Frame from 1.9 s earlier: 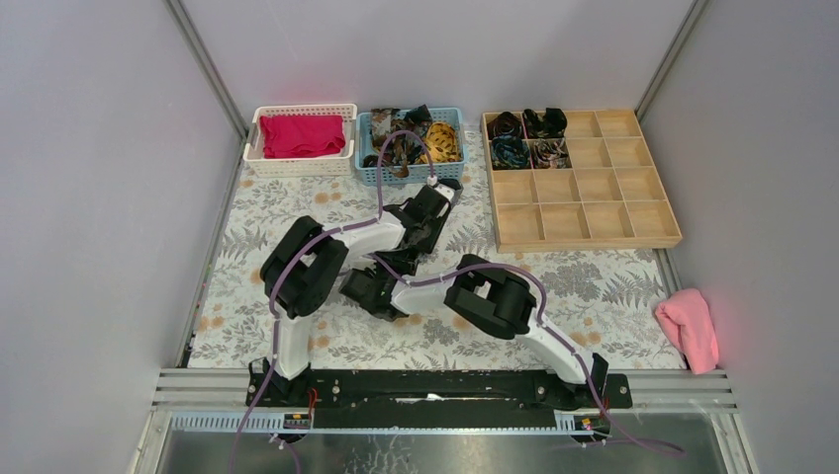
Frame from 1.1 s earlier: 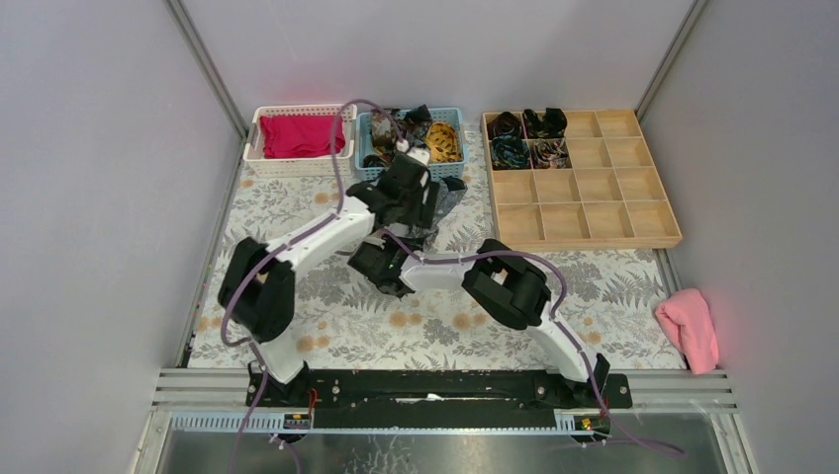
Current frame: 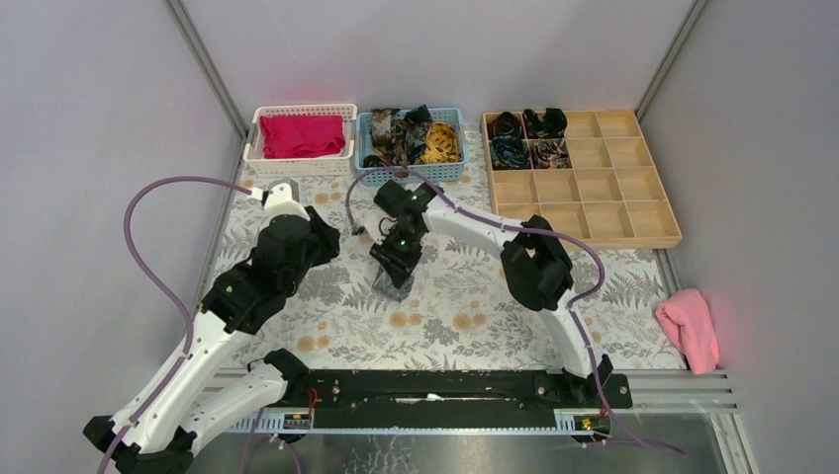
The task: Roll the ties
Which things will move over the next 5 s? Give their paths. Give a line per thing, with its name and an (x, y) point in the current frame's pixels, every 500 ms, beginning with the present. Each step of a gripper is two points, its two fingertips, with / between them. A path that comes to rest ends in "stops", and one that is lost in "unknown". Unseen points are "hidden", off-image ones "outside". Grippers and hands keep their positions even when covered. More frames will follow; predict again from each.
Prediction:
grey-blue patterned tie: (393, 276) (389, 272) hidden hidden hidden (397, 267) (397, 267) (397, 266) (398, 260) (393, 252) (393, 249)
robot's left gripper: (330, 234)/(338, 231) (365, 257)/(394, 258) (374, 263)/(406, 270) (378, 257)/(406, 269) (385, 261)/(417, 276) (375, 260)/(405, 275) (375, 257)/(405, 271) (388, 263)/(407, 271) (391, 259)/(409, 266) (375, 250)/(391, 251) (372, 253)/(387, 253)
robot's right gripper: (397, 287)/(400, 281) (396, 281)/(398, 278) (404, 266)/(405, 264) (404, 268)/(405, 267) (404, 268)/(405, 267) (402, 268)/(404, 268) (402, 266)/(403, 265) (400, 264)/(402, 264) (401, 253)/(406, 251) (402, 229)/(404, 229) (396, 231)/(400, 231)

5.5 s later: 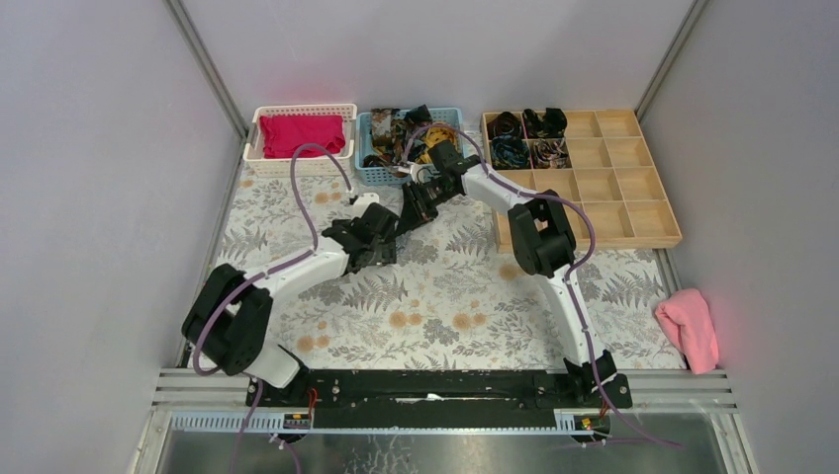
grey-blue patterned tie: (393, 247) (395, 245) (405, 199) (450, 186) (473, 189) (444, 241) (434, 243) (427, 247) (423, 250) stops
robot's left gripper: (349, 254)/(383, 253) (351, 253)/(386, 250) (370, 223)/(404, 221) (371, 221)/(406, 219) (368, 219)/(403, 217) (356, 237)/(391, 235) (361, 255)/(395, 253) (383, 253)/(417, 259) (395, 235)/(426, 249) (408, 234)/(434, 253) (402, 233)/(427, 251)
robot's right gripper: (398, 233)/(401, 233) (398, 237)/(400, 237) (409, 195)/(412, 194) (459, 176)/(464, 174) (484, 171)/(490, 168) (428, 239)/(432, 235) (420, 238)/(423, 235) (421, 246)/(424, 245) stops

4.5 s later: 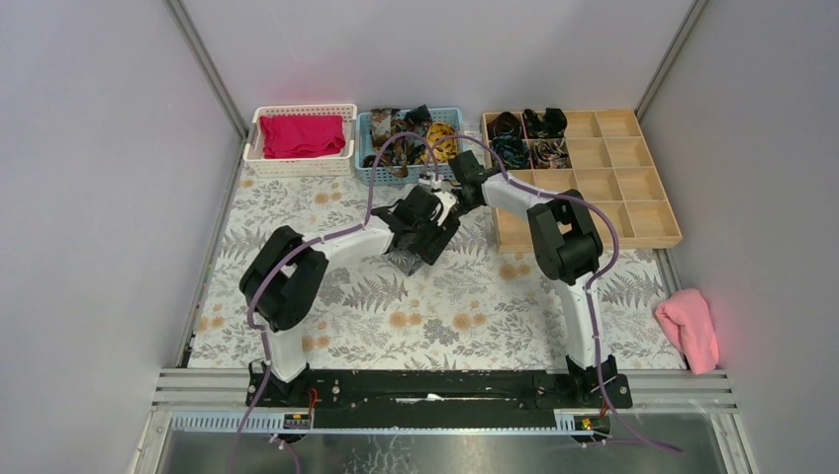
robot's right gripper: (420, 245)/(422, 244) (421, 245)/(424, 244) (419, 247)/(422, 246) (421, 245)/(425, 245) (424, 235)/(436, 234) (427, 231)/(439, 230) (431, 231)/(435, 231) (430, 230)/(442, 231) (434, 225)/(443, 227) (437, 216)/(452, 220) (462, 197)/(478, 199)

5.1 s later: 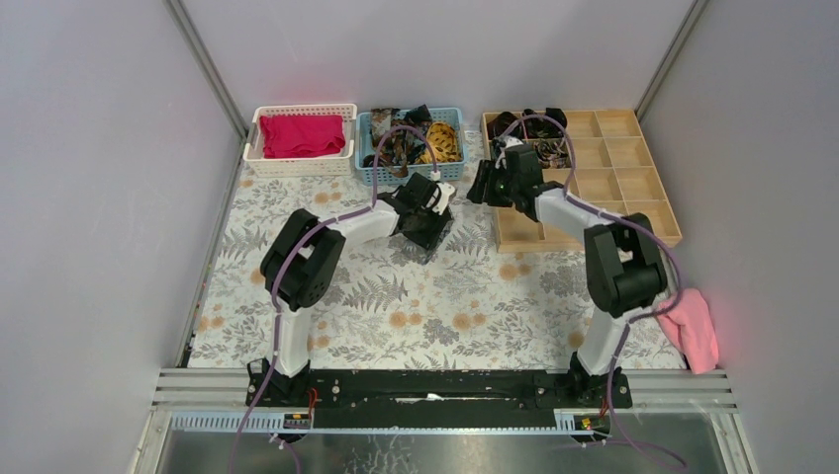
grey-blue patterned tie: (429, 238) (429, 238) (429, 238) (429, 238) (429, 238) (429, 237) (429, 233) (431, 225) (419, 239) (410, 254) (414, 250)
robot's left gripper: (418, 237)/(431, 244) (417, 237)/(430, 244) (417, 237)/(430, 244) (417, 237)/(430, 244) (418, 236)/(430, 243) (418, 234)/(430, 241) (413, 232)/(432, 241) (406, 182)/(432, 190) (335, 168)/(369, 163) (350, 205)/(381, 199) (360, 229)/(396, 232)
robot's right gripper: (467, 196)/(484, 198) (439, 251)/(473, 232) (419, 295)/(432, 270) (409, 275)/(413, 253) (416, 257)/(419, 238) (420, 248)/(422, 236) (419, 247)/(421, 240) (417, 247)/(419, 241) (396, 264)/(399, 258) (398, 260)/(400, 258) (405, 250)/(406, 251)

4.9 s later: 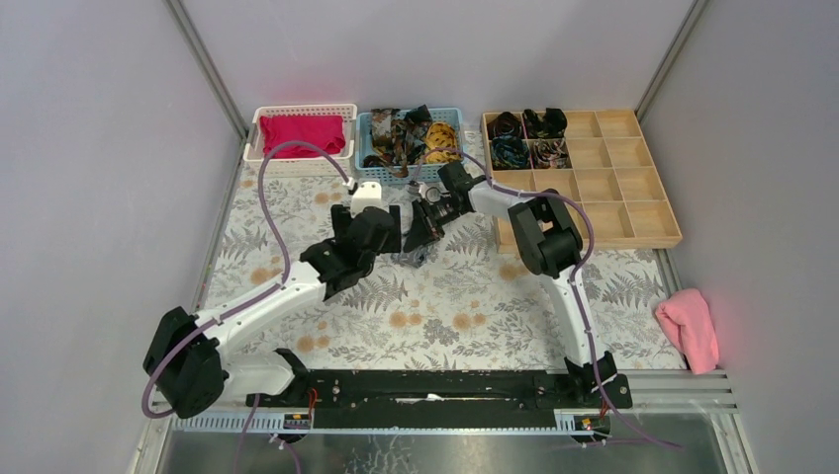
grey-blue patterned tie: (414, 250) hidden hidden hidden hidden (416, 240) stops
robot's left gripper: (356, 229)/(392, 229) (382, 231)/(414, 243) (400, 227)/(429, 244) (399, 234)/(427, 252) (408, 234)/(425, 246) (411, 234)/(425, 243) stops
robot's right gripper: (404, 251)/(406, 252) (407, 243)/(408, 245) (410, 239)/(411, 242) (409, 239)/(410, 241) (410, 240)/(411, 242) (412, 232)/(416, 239) (419, 222)/(427, 233) (432, 216)/(442, 221) (465, 223)/(471, 223) (445, 277)/(456, 264) (416, 286)/(419, 258)

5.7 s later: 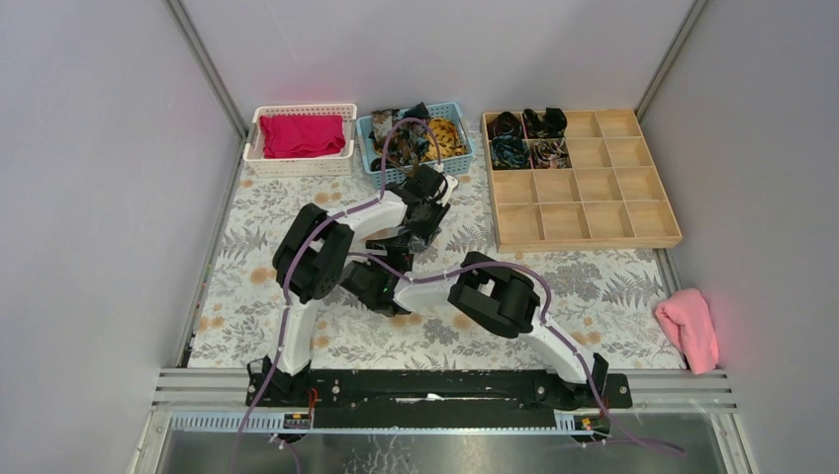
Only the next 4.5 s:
grey-blue patterned tie: (417, 236) (418, 234) (422, 233) (426, 232) (430, 231) (437, 230) (440, 229) (443, 228) (439, 229) (426, 232)
robot's left gripper: (417, 232)/(427, 237) (418, 229)/(428, 235) (422, 226)/(431, 231) (426, 223)/(435, 228) (428, 220)/(437, 225) (430, 221)/(442, 227) (434, 221)/(442, 226) (435, 218)/(442, 222) (431, 225)/(437, 229) (424, 225)/(431, 228)
robot's right gripper: (412, 253)/(411, 232) (414, 250)/(413, 229) (420, 241)/(420, 228) (424, 237)/(424, 226) (422, 237)/(423, 226) (424, 237)/(426, 229) (427, 236)/(429, 226) (426, 239)/(433, 221) (438, 261)/(444, 250) (470, 237)/(470, 237)

